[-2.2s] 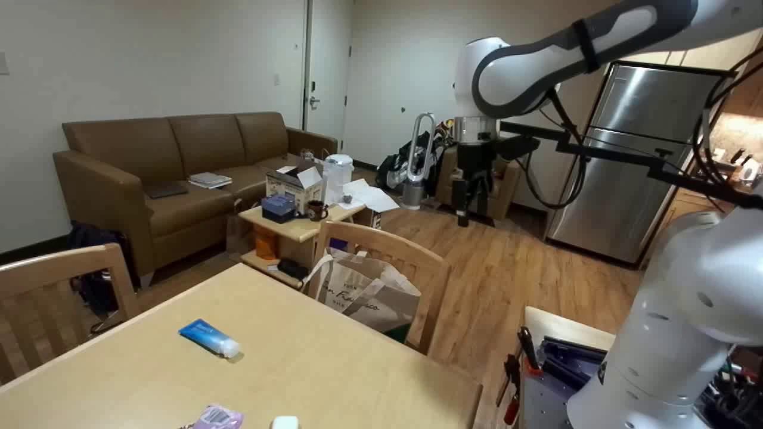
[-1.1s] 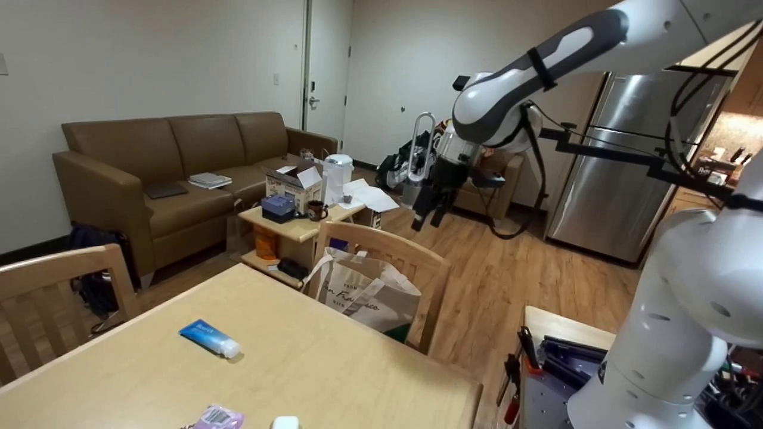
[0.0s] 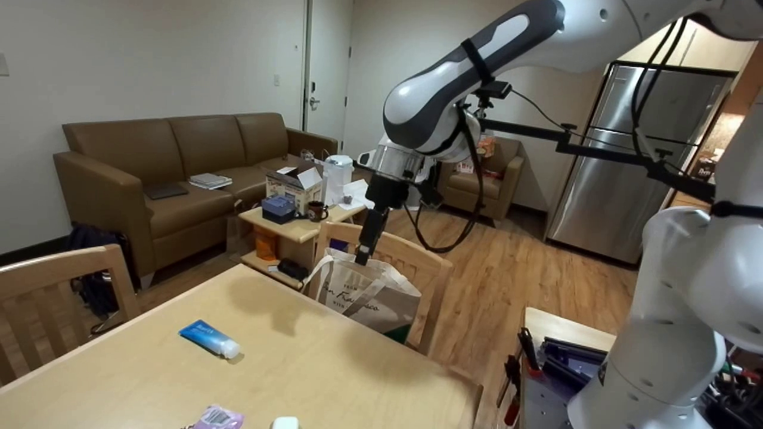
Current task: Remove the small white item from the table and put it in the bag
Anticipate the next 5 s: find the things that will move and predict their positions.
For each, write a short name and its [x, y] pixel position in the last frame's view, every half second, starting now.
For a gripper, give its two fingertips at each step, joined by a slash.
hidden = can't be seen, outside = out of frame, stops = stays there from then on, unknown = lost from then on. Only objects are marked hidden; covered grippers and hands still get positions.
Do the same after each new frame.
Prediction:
gripper: [369, 253]/[361, 263] [335, 298]/[335, 316] [331, 301]/[334, 330] [320, 321]/[323, 356] [329, 338]/[325, 376] [323, 351]/[320, 392] [297, 343]/[292, 382] [284, 378]/[279, 420] [295, 402]/outside [303, 411]/outside [298, 400]/outside

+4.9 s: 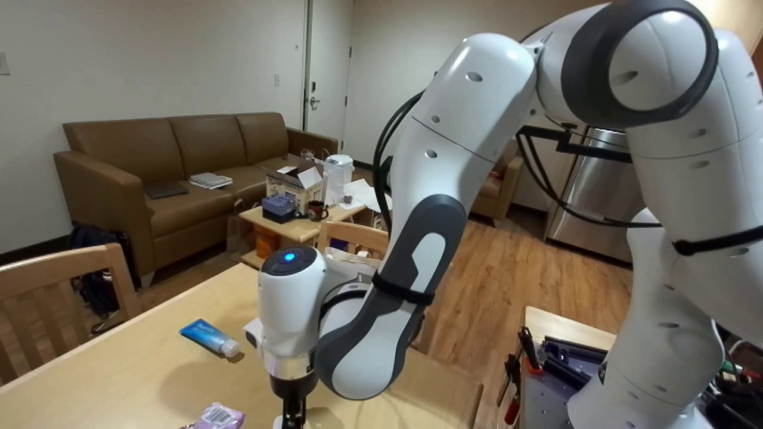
small white case: [285, 425] [286, 425] [287, 425] [289, 415] [306, 356] [326, 305] [345, 280] [370, 259] [373, 261] [385, 259] [388, 260]
gripper: [300, 399]/outside [295, 403]/outside [283, 417]/outside [282, 417]/outside [303, 343]/[297, 366] [320, 306]/[315, 326] [347, 265]/[342, 282] [376, 250]/[369, 265] [374, 255]/[368, 269] [389, 252]/[380, 265] [395, 256]/[384, 266]

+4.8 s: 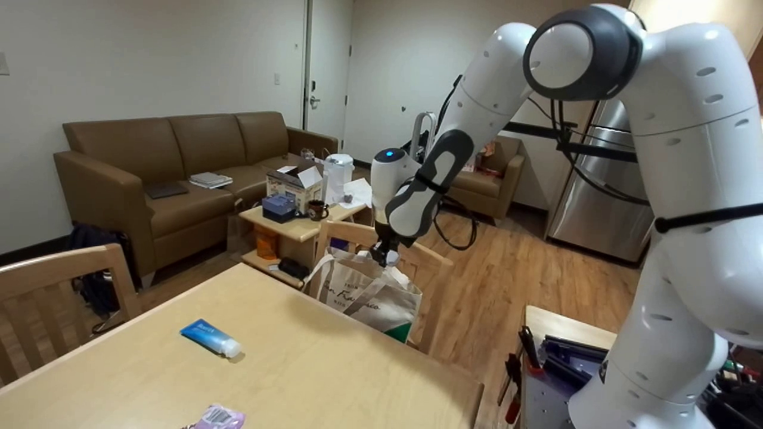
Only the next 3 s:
gripper: [394, 254]/[383, 265] [392, 261]/[380, 269] [384, 257]/[365, 267] [388, 240]/[373, 256] [369, 216]/[360, 238] [338, 229]/[331, 253] unknown

